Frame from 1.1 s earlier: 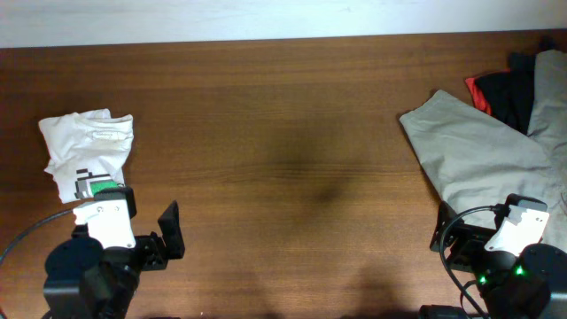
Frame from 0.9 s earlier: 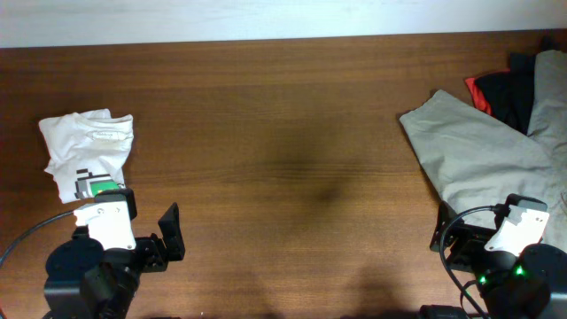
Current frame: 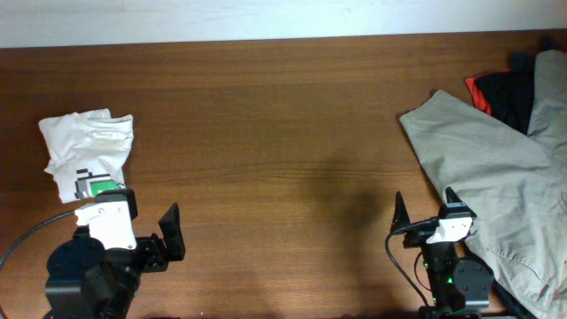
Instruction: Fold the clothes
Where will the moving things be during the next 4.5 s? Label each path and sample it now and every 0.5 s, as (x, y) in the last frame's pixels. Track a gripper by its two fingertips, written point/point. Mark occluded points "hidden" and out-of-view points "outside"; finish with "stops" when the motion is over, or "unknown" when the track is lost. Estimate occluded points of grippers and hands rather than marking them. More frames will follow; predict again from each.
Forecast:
robot's left gripper: (119, 213)/(175, 207) (119, 213)/(175, 207) (119, 229)/(174, 223) (150, 201)/(198, 203) (155, 200)/(203, 205) stops

